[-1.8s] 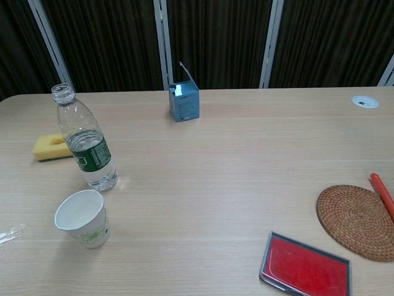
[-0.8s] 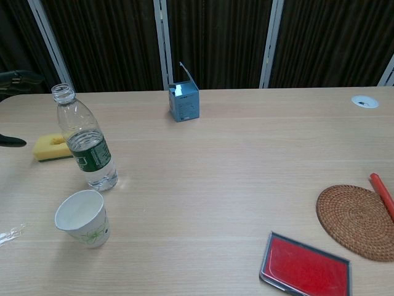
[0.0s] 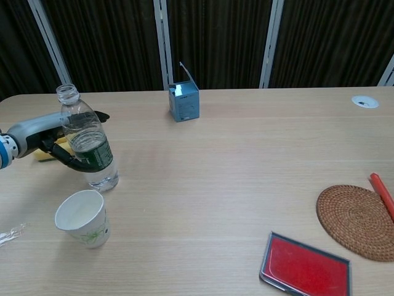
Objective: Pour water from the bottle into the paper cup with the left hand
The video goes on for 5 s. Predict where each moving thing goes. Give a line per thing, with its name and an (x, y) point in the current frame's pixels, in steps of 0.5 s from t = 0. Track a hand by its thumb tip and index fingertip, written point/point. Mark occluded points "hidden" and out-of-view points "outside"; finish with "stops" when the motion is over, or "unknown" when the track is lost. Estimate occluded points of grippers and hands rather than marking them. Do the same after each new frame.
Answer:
clear plastic water bottle with green label: (89, 141) (93, 139) (93, 129) (52, 103) (29, 126) (27, 151) (40, 163) (43, 167) (40, 165) (41, 164) (41, 160)
left five-fingered robot hand: (98, 169)/(109, 117) (108, 161)/(118, 126) (111, 149)/(117, 129) (70, 129)/(80, 112) (40, 153)/(56, 128) (30, 178)/(50, 142) (39, 186)/(63, 149) (41, 187)/(71, 153) (35, 183)/(69, 152) (33, 180)/(70, 151) (31, 174)/(70, 147)

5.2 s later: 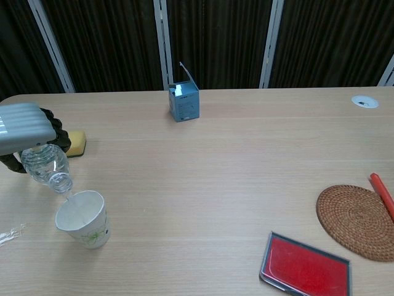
clear plastic water bottle with green label: (40, 157) (39, 156) (39, 157) (41, 153) (46, 142) (60, 110) (84, 108) (97, 124) (100, 134) (98, 141) (93, 146)
left five-fingered robot hand: (30, 171)/(70, 144) (28, 168)/(69, 142) (28, 168)/(70, 142) (32, 169)/(72, 140) (43, 164)/(75, 134) (76, 140)/(87, 115) (104, 132)/(110, 116) (115, 145)/(119, 130) (117, 154)/(122, 139) (115, 162)/(126, 140) (109, 167)/(119, 117)

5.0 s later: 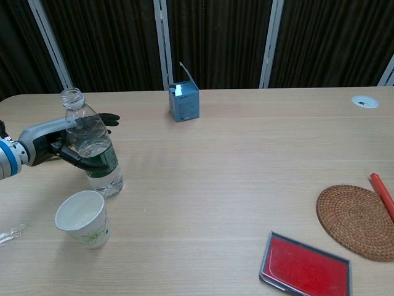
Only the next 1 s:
left five-fingered robot hand: (109, 167)/(119, 117) (83, 155)/(97, 102) (25, 145)/(46, 80)

